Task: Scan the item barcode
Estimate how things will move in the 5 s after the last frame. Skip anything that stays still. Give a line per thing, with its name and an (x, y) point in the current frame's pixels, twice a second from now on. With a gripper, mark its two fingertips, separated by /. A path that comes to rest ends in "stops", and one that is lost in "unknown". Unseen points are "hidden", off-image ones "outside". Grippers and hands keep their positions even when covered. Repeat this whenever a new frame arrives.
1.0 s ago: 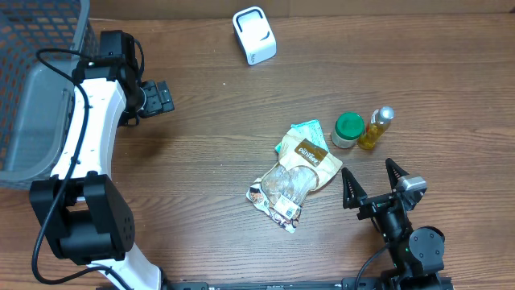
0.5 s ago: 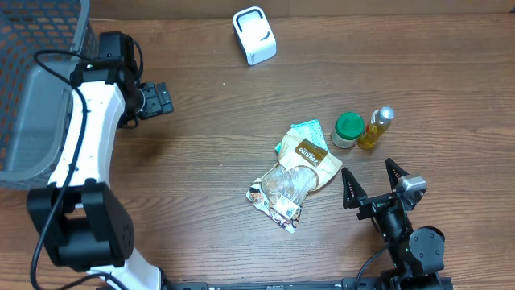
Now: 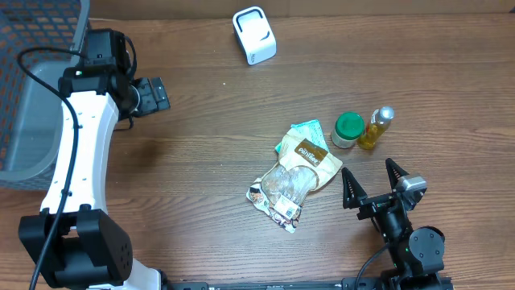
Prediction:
robot's left gripper: (122, 115)/(162, 102) (136, 150)/(173, 138) (150, 168)/(184, 156) (150, 172)/(184, 162) (151, 179)/(185, 171) (151, 192)/(186, 185) (150, 202)/(185, 194) (137, 178)/(176, 172) (134, 171)/(176, 169) stops

